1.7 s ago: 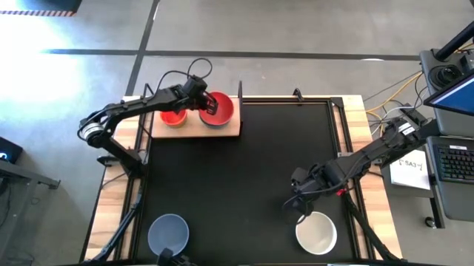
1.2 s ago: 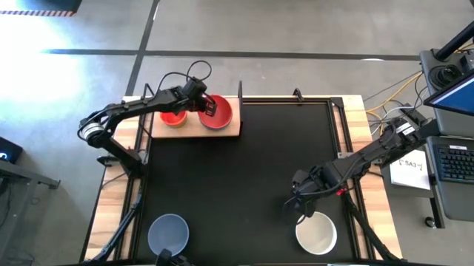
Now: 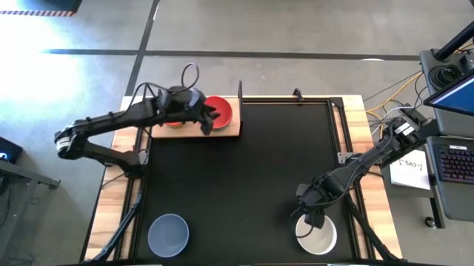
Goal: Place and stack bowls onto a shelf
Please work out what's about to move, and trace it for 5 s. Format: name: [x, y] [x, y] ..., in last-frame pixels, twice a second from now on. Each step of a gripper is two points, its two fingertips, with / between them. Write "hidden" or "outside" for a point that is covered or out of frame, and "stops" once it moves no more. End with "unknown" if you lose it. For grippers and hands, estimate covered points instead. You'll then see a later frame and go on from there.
white bowl: [316, 233] [316, 233] [309, 231] [282, 199] [263, 155] [257, 115] [250, 108] [246, 112] [239, 117] [231, 121] [222, 112]
left gripper: [221, 114]/[211, 123] [217, 117]/[216, 125] [217, 120]/[220, 127] [219, 127]/[222, 135] [226, 120]/[229, 128] [235, 103]/[241, 111] [234, 94]/[241, 102] [233, 99]/[236, 103] [227, 108]/[227, 111] [220, 116]/[217, 119] [210, 109]/[207, 112]
right gripper: [305, 212]/[313, 222] [308, 214]/[312, 220] [305, 212]/[308, 217] [287, 188]/[289, 192] [274, 150]/[275, 155] [270, 113]/[270, 118] [263, 106]/[263, 111] [259, 108]/[260, 113] [261, 110]/[263, 119] [264, 113]/[267, 125] [269, 117]/[272, 130]

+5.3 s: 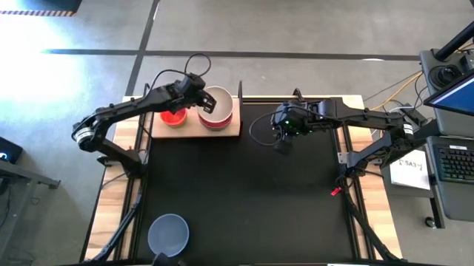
left gripper: [204, 103]/[201, 106] [204, 106]/[201, 109] [205, 108]/[200, 111] [208, 102]/[200, 109] [212, 105]/[204, 114] [206, 149]/[197, 155] [185, 211]/[173, 212] [175, 230]/[162, 232] [174, 230]/[164, 236] [170, 228]/[166, 233] [173, 226]/[170, 229]
right gripper: [272, 120]/[275, 133] [272, 120]/[275, 133] [271, 121]/[274, 134] [271, 123]/[274, 136] [272, 126]/[275, 138] [274, 129]/[277, 142] [277, 135]/[281, 147] [284, 139]/[288, 151] [294, 140]/[297, 152] stops

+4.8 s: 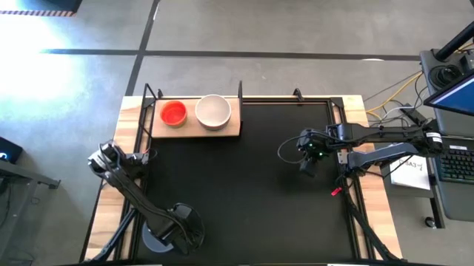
blue bowl: [162, 231] [175, 218] [214, 206] [244, 204] [256, 208] [259, 207] [259, 207] [260, 207] [263, 204] [260, 189] [249, 161]
left gripper: [170, 228]/[166, 232] [178, 222]/[175, 225] [210, 211]/[208, 214] [234, 208]/[232, 212] [244, 210]/[242, 214] [246, 209]/[244, 212] [247, 208]/[244, 212] [248, 208]/[245, 212] [254, 196]/[245, 216] [246, 178]/[238, 202] [222, 153]/[220, 170]
right gripper: [297, 140]/[299, 152] [295, 143]/[298, 155] [284, 170]/[289, 182] [282, 186]/[291, 198] [276, 190]/[288, 205] [264, 194]/[281, 217] [260, 196]/[276, 219] [266, 202]/[272, 210] [269, 201]/[272, 205] [267, 187]/[269, 191] [258, 160]/[259, 165]

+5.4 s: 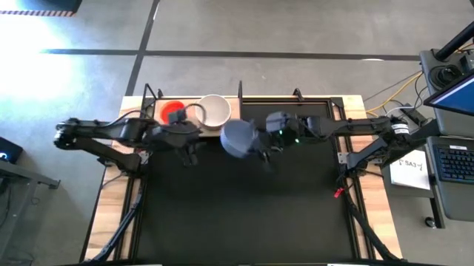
blue bowl: [240, 138] [228, 121] [217, 104] [217, 106] [216, 110] stops
left gripper: [203, 133]/[205, 145] [194, 127]/[197, 137] [186, 120]/[190, 130] [183, 119]/[187, 129] [180, 119]/[185, 129] [179, 121]/[183, 131] [177, 129]/[179, 138] [180, 135]/[182, 143] [183, 138]/[185, 146] [186, 140]/[187, 148] [188, 142]/[189, 150]
right gripper: [250, 139]/[251, 143] [238, 125]/[238, 129] [225, 110]/[226, 114] [223, 113]/[224, 117] [221, 114]/[222, 120] [224, 107]/[225, 119] [244, 112]/[244, 121] [263, 121]/[261, 128] [270, 127]/[268, 134] [274, 132]/[272, 139] [278, 137]/[276, 143]

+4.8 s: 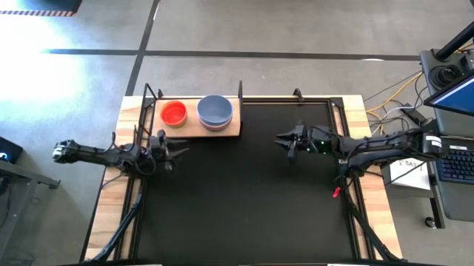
left gripper: [187, 141]/[189, 149] [188, 142]/[189, 150] [188, 143]/[190, 151] [189, 144]/[190, 152] [189, 144]/[190, 152] [188, 143]/[189, 151] [185, 139]/[186, 147] [183, 136]/[185, 144] [181, 131]/[184, 138] [176, 123]/[181, 129] [173, 118]/[179, 123]
right gripper: [276, 135]/[274, 142] [280, 139]/[278, 145] [284, 142]/[282, 148] [287, 145]/[286, 151] [288, 146]/[287, 152] [289, 144]/[288, 150] [295, 137]/[294, 144] [309, 130]/[308, 137] [314, 124]/[312, 130] [320, 114]/[316, 120] [325, 106]/[321, 111]

